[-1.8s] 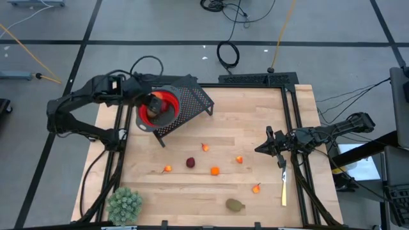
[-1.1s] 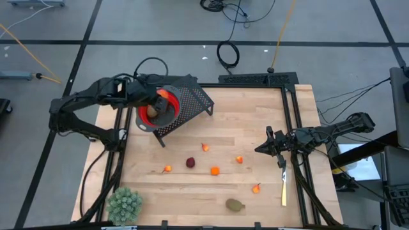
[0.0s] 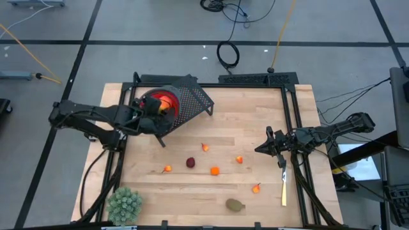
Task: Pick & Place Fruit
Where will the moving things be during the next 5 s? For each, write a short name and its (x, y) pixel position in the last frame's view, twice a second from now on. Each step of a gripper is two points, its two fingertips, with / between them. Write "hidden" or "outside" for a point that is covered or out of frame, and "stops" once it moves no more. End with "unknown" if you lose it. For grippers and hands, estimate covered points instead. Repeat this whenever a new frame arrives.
red-orange mango: (165, 105) (166, 107) (166, 111) (166, 114) stops
robot's left gripper: (161, 104)/(168, 108) (163, 107)/(170, 111) (164, 111)/(170, 116) (162, 111)/(171, 117) (159, 107)/(171, 117) (173, 130)/(182, 139) (190, 162)/(195, 171) (192, 174)/(199, 180) (186, 170)/(195, 173) (187, 167)/(196, 170) (187, 166)/(196, 169)

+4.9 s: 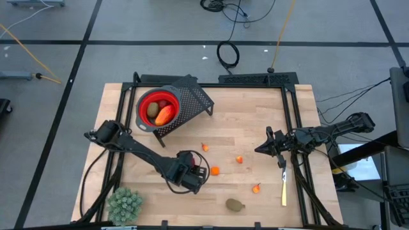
dark red apple: (190, 162) (190, 162) (190, 162) (190, 162) hidden hidden hidden hidden (212, 152) (210, 171) (202, 184)
robot's left gripper: (187, 167)/(196, 169) (187, 166)/(196, 168) (186, 165)/(195, 168) (184, 161)/(197, 165) (185, 160)/(198, 164) (185, 159)/(197, 163) (187, 159)/(194, 162) (198, 151)/(205, 154) (213, 146)/(217, 154) (216, 164)/(213, 177) (205, 181)/(197, 196)

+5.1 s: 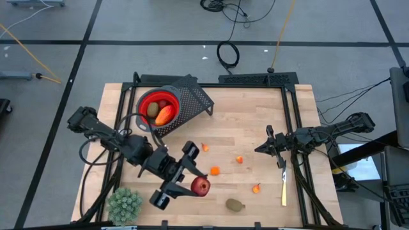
dark red apple: (201, 186) (202, 164) (203, 142) (200, 128) (197, 105) (181, 104) (165, 102) (162, 103) stops
robot's left gripper: (205, 181)/(197, 196) (203, 143)/(197, 154) (207, 135)/(204, 145) (200, 121)/(206, 127) (197, 101)/(203, 106) (175, 90)/(181, 94) (154, 95)/(161, 98) (154, 98)/(161, 101) (158, 99)/(165, 102) (157, 98)/(165, 103) (155, 97)/(165, 103)

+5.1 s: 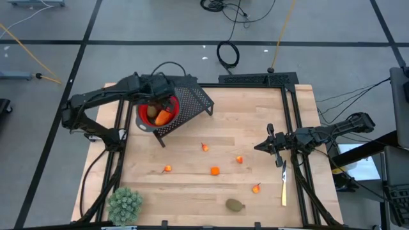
robot's left gripper: (154, 95)/(165, 101) (159, 101)/(168, 105) (167, 127)/(174, 130) (172, 157)/(178, 160) (168, 184)/(175, 186) (160, 182)/(166, 186) (159, 173)/(165, 178) (162, 176)/(167, 181) (161, 172)/(166, 177) (162, 167)/(168, 173) (161, 163)/(168, 171)

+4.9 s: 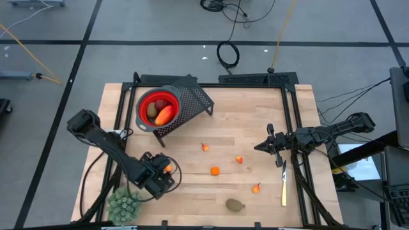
yellow-red cherry: (167, 169) (167, 169) (167, 170) (169, 170) (171, 168) (173, 167) (177, 164) (181, 161) (185, 158) (184, 146) (187, 141)
robot's left gripper: (162, 163)/(169, 171) (163, 163)/(169, 173) (163, 162)/(168, 172) (166, 164)/(170, 174) (166, 168)/(169, 172) (171, 169)/(173, 172) (191, 167)/(192, 170) (190, 167)/(189, 172) (190, 163)/(189, 167) (188, 147)/(187, 148) (187, 143)/(186, 143)

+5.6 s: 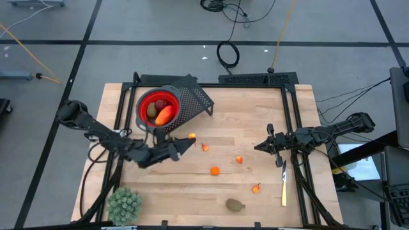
yellow-red cherry: (192, 137) (198, 116) (179, 99) hidden hidden hidden hidden hidden hidden hidden hidden
robot's left gripper: (195, 138)/(196, 139) (200, 118)/(201, 119) (180, 99)/(182, 102) (153, 101)/(157, 103) (148, 106)/(152, 107) (147, 110)/(151, 112) (149, 113)/(153, 114) (150, 114)/(154, 116) (151, 115)/(154, 116) (150, 114)/(156, 117) (148, 114)/(158, 120)

